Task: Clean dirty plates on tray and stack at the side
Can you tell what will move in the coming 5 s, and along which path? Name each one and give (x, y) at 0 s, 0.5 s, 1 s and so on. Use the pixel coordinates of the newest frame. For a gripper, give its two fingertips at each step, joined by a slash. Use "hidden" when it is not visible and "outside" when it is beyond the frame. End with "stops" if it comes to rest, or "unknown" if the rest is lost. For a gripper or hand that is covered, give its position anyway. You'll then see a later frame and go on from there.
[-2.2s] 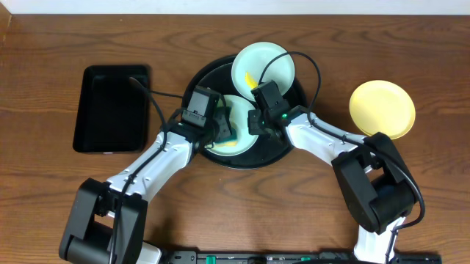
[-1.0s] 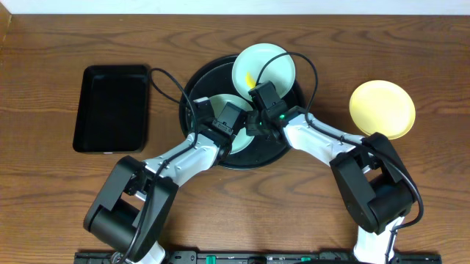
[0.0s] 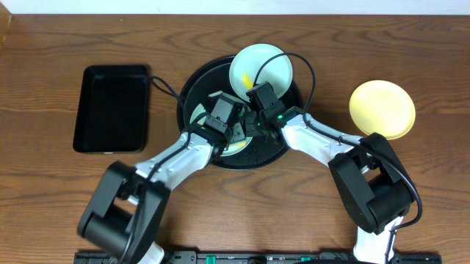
pale green plate: (222, 125) (222, 125) (221, 122) (221, 119) (235, 78) (261, 80) (265, 98) (274, 95) (283, 92) (263, 55) (254, 80)
green and yellow sponge: (236, 132) (235, 128) (193, 117) (152, 107) (124, 119) (130, 121) stops
robot's left gripper: (237, 122)/(238, 122) (223, 122)/(224, 122) (196, 108)/(198, 108) (139, 96)/(141, 95) (109, 109)/(110, 107) (116, 110)/(117, 109) stops
robot's right gripper: (253, 123)/(253, 123) (253, 123)/(253, 123) (253, 123)/(253, 123) (249, 111)/(249, 111) (260, 62)/(260, 62) (266, 60)/(266, 60) (269, 71)/(269, 71) (297, 84)/(297, 84) (330, 77)/(330, 77) (293, 43)/(293, 43) (255, 67)/(255, 67)

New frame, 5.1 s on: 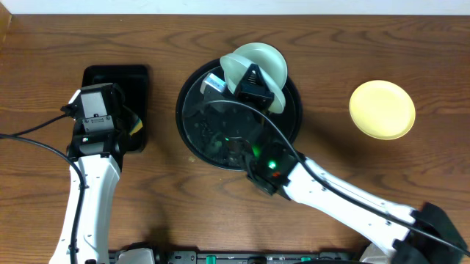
pale green plate: (253, 83) (265, 77) (282, 79) (326, 85) (369, 94) (400, 107) (388, 109) (383, 109) stops
pale green plate: (256, 73) (256, 73) (256, 73) (256, 73) (256, 73) (256, 73) (256, 73) (256, 73) (256, 73) (256, 73) (241, 89)
robot's right gripper: (254, 66)/(254, 66) (277, 64)/(277, 64) (308, 67)/(308, 67) (353, 81)/(353, 81) (423, 97)/(423, 97) (435, 121)/(435, 121) (422, 108)/(429, 116) (362, 87)/(378, 93) (290, 71)/(305, 72) (267, 91)/(284, 95) (271, 93)/(271, 93)

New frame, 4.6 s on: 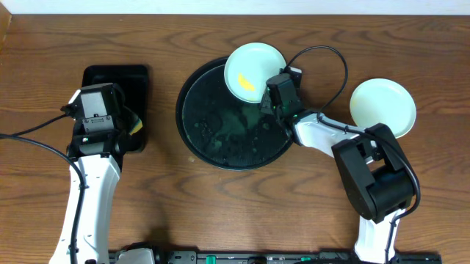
pale green plate: (256, 73) (236, 95) (232, 102) (233, 102) (233, 102) (232, 103) (231, 103) (231, 104) (230, 111) (229, 122) (229, 122)
robot's right gripper: (268, 91)/(281, 94) (267, 94)/(267, 94) (260, 105)/(260, 105) (250, 88)/(269, 81) (245, 66)/(260, 58) (237, 79)/(248, 70) (239, 85)/(252, 72) (251, 84)/(251, 84) (259, 101)/(259, 101) (240, 90)/(256, 75) (239, 105)/(246, 93)

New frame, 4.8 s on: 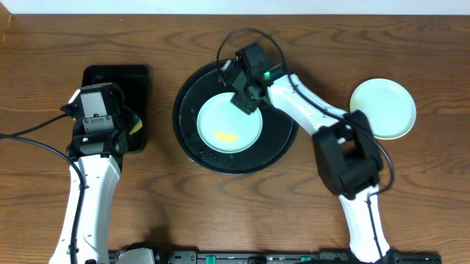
pale green plate: (229, 122) (229, 122) (228, 118) (228, 116) (227, 117) (226, 117) (226, 117) (226, 117) (226, 116) (225, 116) (223, 114)
green and yellow sponge: (131, 121) (131, 121) (147, 112) (155, 105) (135, 105) (123, 111) (127, 117) (126, 118) (125, 118) (115, 106) (119, 102)
robot's left gripper: (117, 109)/(118, 108) (117, 109)/(118, 108) (134, 100)/(135, 99) (159, 96)/(160, 95) (120, 95)/(122, 93) (110, 97)/(112, 96) (117, 108)/(119, 107) (114, 105)/(115, 104) (117, 111)/(118, 110) (100, 91)/(102, 90) (115, 95)/(116, 94)
robot's right gripper: (239, 105)/(251, 87) (243, 98)/(243, 98) (253, 102)/(253, 102) (261, 110)/(261, 110) (259, 114)/(259, 114) (259, 115)/(259, 115) (259, 115)/(259, 115) (258, 115)/(258, 115) (257, 114)/(257, 114) (257, 113)/(257, 113) (253, 114)/(253, 114)

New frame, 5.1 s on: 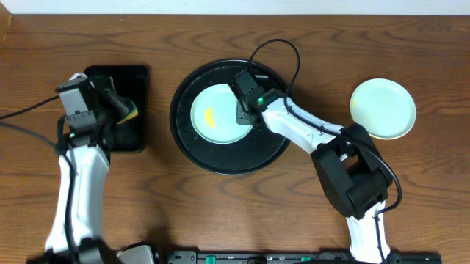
pale green plate: (222, 114) (222, 114) (222, 114) (222, 114) (220, 113) (220, 113) (220, 113) (220, 113) (220, 113) (216, 114) (226, 97)
green and yellow sponge: (120, 102) (183, 103) (218, 113) (219, 115) (210, 111) (217, 113) (213, 112) (215, 112) (212, 114) hidden hidden
robot's left gripper: (114, 92)/(116, 90) (186, 95)/(188, 95) (224, 102)/(225, 101) (217, 108)/(218, 108) (204, 91)/(205, 91) (221, 106)/(222, 106) (209, 108)/(211, 107) (214, 100)/(216, 100) (210, 112)/(212, 112) (184, 89)/(185, 88) (124, 94)/(125, 93)
robot's right gripper: (253, 114)/(253, 114) (253, 113)/(253, 113) (253, 113)/(253, 113) (253, 114)/(253, 114) (252, 114)/(252, 114) (252, 114)/(252, 114) (252, 114)/(252, 114) (252, 114)/(252, 114) (251, 114)/(251, 114) (247, 114)/(247, 114) (248, 87)/(248, 87)

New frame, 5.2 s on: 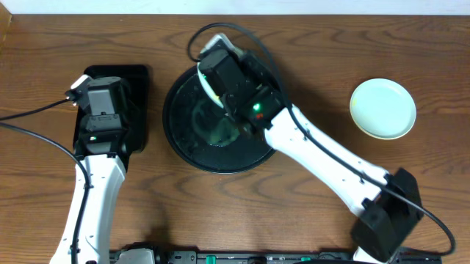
pale green plate: (224, 78) (231, 67) (247, 67) (259, 75) (267, 86) (330, 96) (381, 105) stops
green and yellow sponge: hidden (127, 110) (128, 110) (128, 111) (128, 111) (128, 111) (128, 111) (126, 110) (124, 109) (112, 113) (121, 116)
robot's left gripper: (112, 97)/(113, 96) (113, 97)/(115, 96) (114, 99)/(116, 98) (114, 99)/(116, 97) (114, 98)/(116, 97) (115, 98)/(116, 97) (115, 98)/(116, 97) (115, 98)/(116, 97) (113, 96)/(115, 95) (95, 104)/(96, 103) (111, 104)/(114, 102)
robot's right gripper: (247, 54)/(247, 54) (229, 43)/(229, 43) (277, 62)/(277, 62) (289, 27)/(289, 27) (283, 59)/(283, 59) (378, 78)/(378, 78) (422, 116)/(422, 116) (426, 115)/(429, 117) (390, 97)/(402, 106) (334, 95)/(352, 98) (298, 104)/(320, 103)

